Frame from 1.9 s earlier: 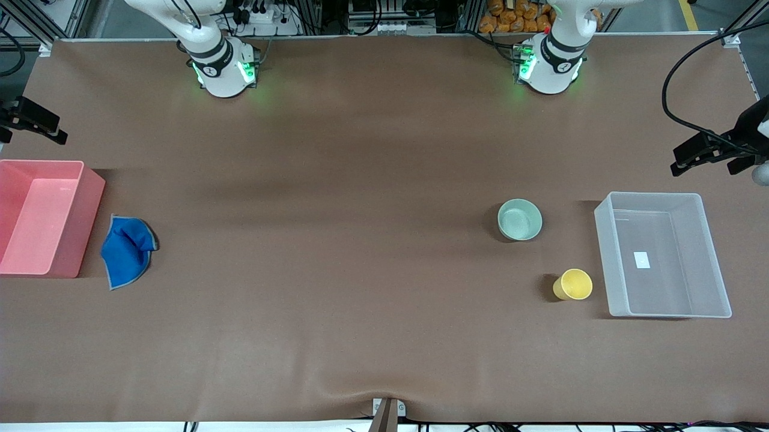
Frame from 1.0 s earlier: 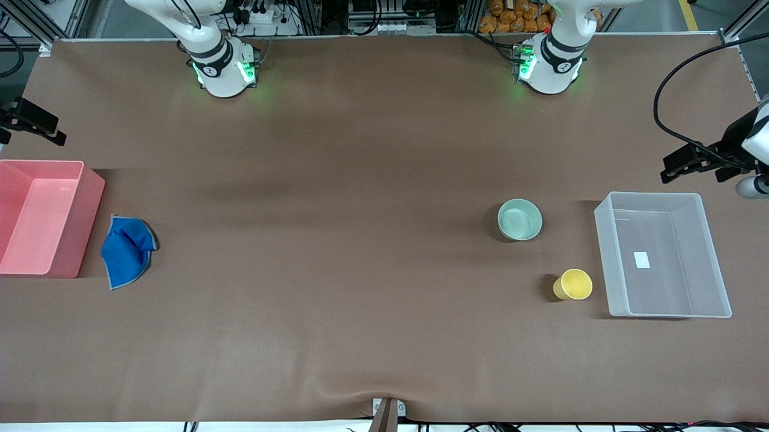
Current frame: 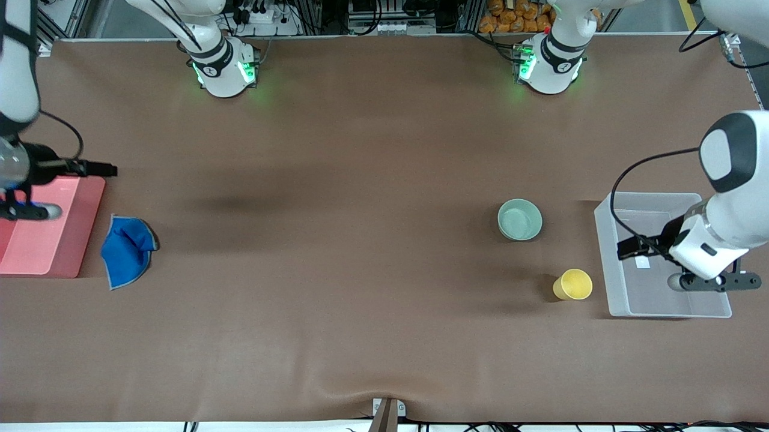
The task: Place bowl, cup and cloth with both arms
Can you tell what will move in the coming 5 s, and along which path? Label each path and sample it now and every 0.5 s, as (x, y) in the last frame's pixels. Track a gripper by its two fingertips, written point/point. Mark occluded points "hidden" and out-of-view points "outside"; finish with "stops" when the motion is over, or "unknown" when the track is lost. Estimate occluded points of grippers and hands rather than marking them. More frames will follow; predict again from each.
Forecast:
yellow cup: (573, 284) (573, 284) (573, 284) (573, 284) (573, 284) (574, 287) (598, 287) (646, 280) (657, 277) (647, 277) (646, 282)
robot's left gripper: (621, 256)/(663, 255) (604, 282)/(641, 281) (589, 290)/(618, 289) (583, 293)/(607, 293) (578, 289)/(601, 288) (584, 287)/(585, 287) (606, 294)/(607, 294) (665, 280)/(666, 279) (674, 276)/(675, 276) (661, 276)/(662, 276) (661, 281)/(662, 281)
robot's right gripper: (75, 168)/(114, 170) (72, 198)/(108, 203) (61, 225)/(97, 227) (53, 240)/(91, 236) (64, 251)/(100, 244) (75, 254)/(109, 244) (91, 257)/(122, 249) (104, 253)/(133, 247) (115, 249)/(140, 245) (127, 249)/(132, 248) (128, 253)/(130, 253)

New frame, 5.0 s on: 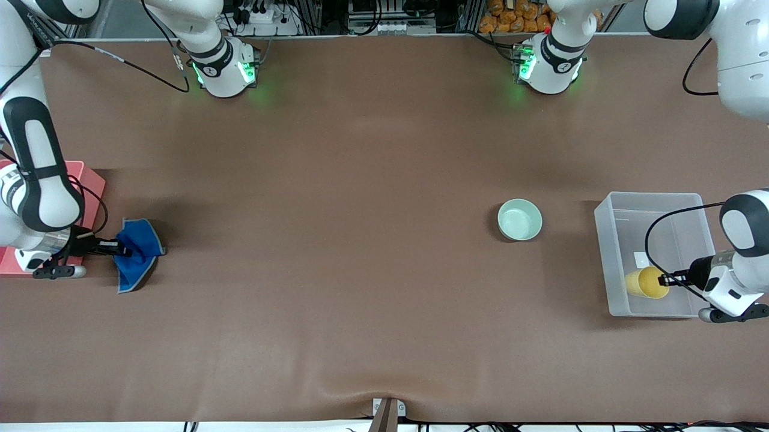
blue cloth: (138, 252) (136, 255) (142, 256) (146, 252) (124, 232) (83, 186) (44, 153) (18, 149) (9, 170) (16, 183) (34, 189)
pale green bowl: (519, 220) (519, 220) (519, 220) (519, 220) (519, 220) (519, 220) (519, 220) (520, 219) (524, 218) (557, 225) (625, 229)
robot's left gripper: (661, 282)/(662, 282) (652, 284)/(654, 284) (651, 288)/(674, 288) (676, 274)/(705, 275) (616, 260)/(643, 260) (570, 240)/(595, 239) (543, 226)/(565, 225) (526, 213)/(547, 212) (534, 215)/(536, 215) (573, 227)/(574, 227) (641, 230)/(643, 230)
robot's right gripper: (128, 254)/(129, 254) (125, 257)/(126, 257) (132, 258)/(133, 258) (136, 254)/(137, 254) (112, 235)/(114, 235) (70, 190)/(72, 190) (28, 149)/(31, 149) (1, 149)/(4, 150) outside (0, 186)/(2, 185) (28, 193)/(29, 192)

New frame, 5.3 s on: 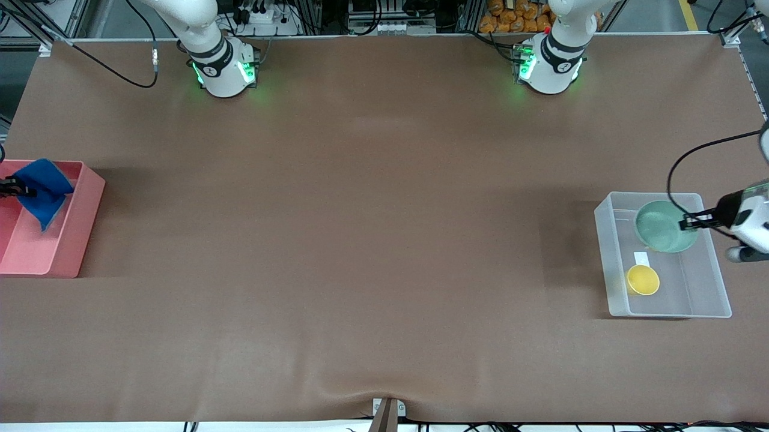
blue cloth: (42, 191) (48, 197) (53, 199) (58, 203) stops
pale green bowl: (667, 226) (673, 228) (665, 236) (654, 240) (647, 239) stops
robot's left gripper: (683, 226)/(684, 226) (688, 225)/(689, 224) (682, 234)/(683, 234) (665, 238)/(666, 238) (659, 238)/(663, 237) (655, 241)/(683, 240) (666, 245)/(701, 245) (674, 247)/(712, 248) (681, 237)/(722, 236) (646, 220)/(691, 218) (674, 175)/(723, 173)
robot's right gripper: (33, 194)/(34, 194) (41, 202)/(43, 201) (48, 203)/(50, 202) (47, 205)/(55, 203) (28, 211)/(52, 202) outside/(17, 195) outside/(6, 177) outside/(18, 172) (10, 161)/(60, 162) (31, 151)/(81, 154) (10, 120)/(64, 120)

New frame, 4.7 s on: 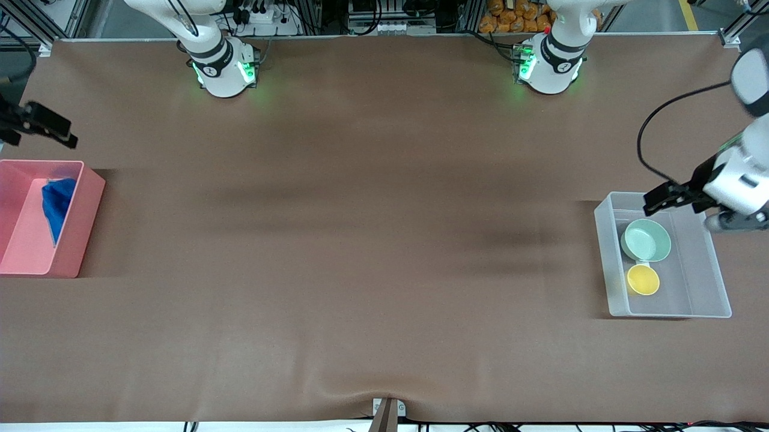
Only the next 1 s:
robot's left gripper: (647, 212)/(692, 210) (683, 162)/(734, 160) (673, 157)/(724, 157)
robot's right gripper: (22, 141)/(74, 143) (14, 122)/(65, 121) (18, 128)/(67, 129)

